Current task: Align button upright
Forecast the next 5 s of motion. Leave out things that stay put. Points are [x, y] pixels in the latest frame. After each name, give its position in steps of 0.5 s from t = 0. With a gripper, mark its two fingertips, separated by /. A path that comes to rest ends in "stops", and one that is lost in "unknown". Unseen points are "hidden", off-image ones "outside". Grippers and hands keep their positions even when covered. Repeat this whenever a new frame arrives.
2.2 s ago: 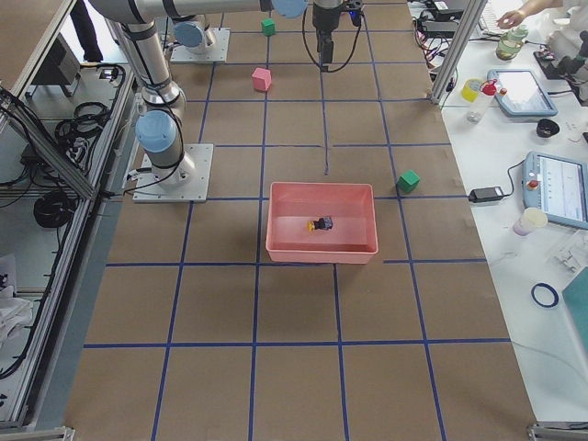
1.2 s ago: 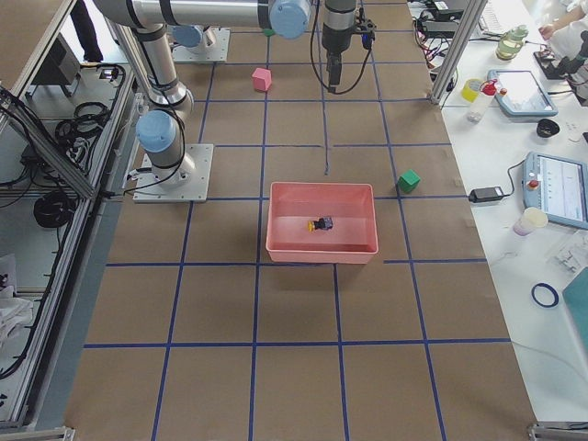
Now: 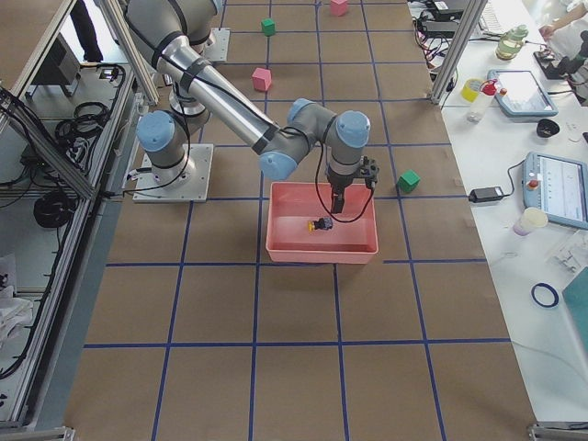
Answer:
robot's right gripper: [334, 188]/[334, 212] [333, 195]/[333, 219] [333, 197]/[333, 221] [332, 198]/[332, 221] [328, 203]/[332, 226] [330, 208]/[335, 231] [329, 209]/[335, 232] [325, 210]/[331, 233] [321, 214]/[328, 237] [319, 216]/[325, 238] [319, 223]/[322, 233]

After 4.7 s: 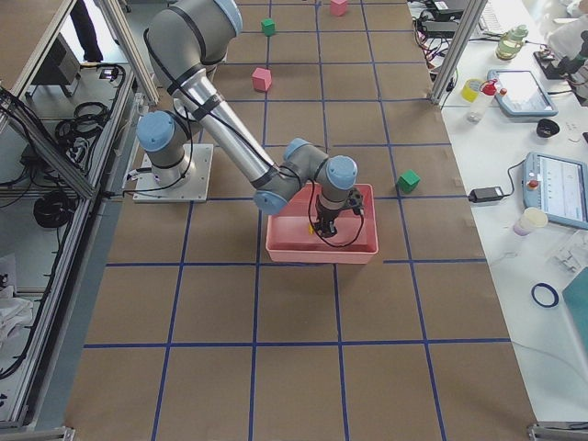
yellow-capped push button: [320, 227] [320, 229] [324, 217] [327, 181] [330, 138] [333, 96] [329, 88] [324, 91] stops
robot's right gripper: [319, 220]/[324, 236] [319, 223]/[322, 233] [325, 212]/[328, 223] [345, 165]/[348, 176] [346, 110]/[347, 118] [339, 85]/[338, 93] [328, 85]/[327, 92] [326, 89]/[325, 96] [326, 89]/[325, 98] [330, 74]/[328, 90] [331, 76]/[330, 95]

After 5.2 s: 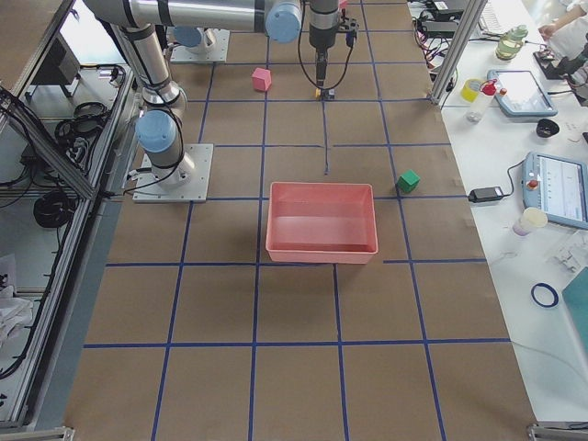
robot's left gripper: [311, 1]/[313, 12] [317, 29]/[320, 40] [319, 52]/[321, 63] [320, 69]/[321, 79] [321, 80]/[322, 90] [320, 89]/[321, 97] [319, 95]/[320, 99] [317, 90]/[319, 93] [316, 90]/[322, 92] [318, 87]/[325, 87] [315, 85]/[323, 85]
robot's right gripper: [321, 67]/[321, 86] [317, 46]/[318, 64] [316, 51]/[317, 68] [315, 52]/[316, 70] [314, 54]/[316, 71] [314, 54]/[316, 71] stops

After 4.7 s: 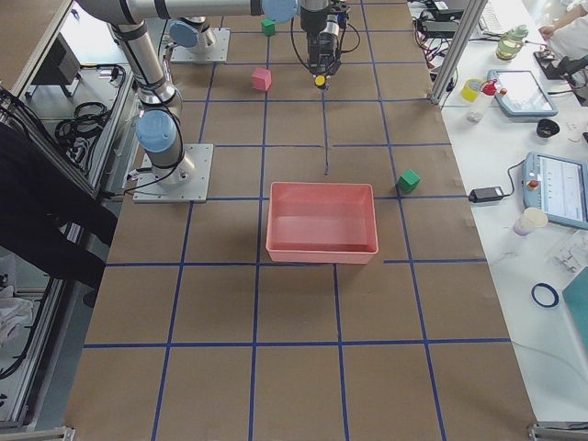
robot's left gripper: [317, 85]/[324, 86] [314, 86]/[322, 86] [311, 88]/[318, 89] [311, 89]/[319, 90] [310, 87]/[323, 88] [308, 84]/[328, 85] [320, 66]/[341, 67] [328, 44]/[348, 44] [330, 12]/[341, 18] outside outside

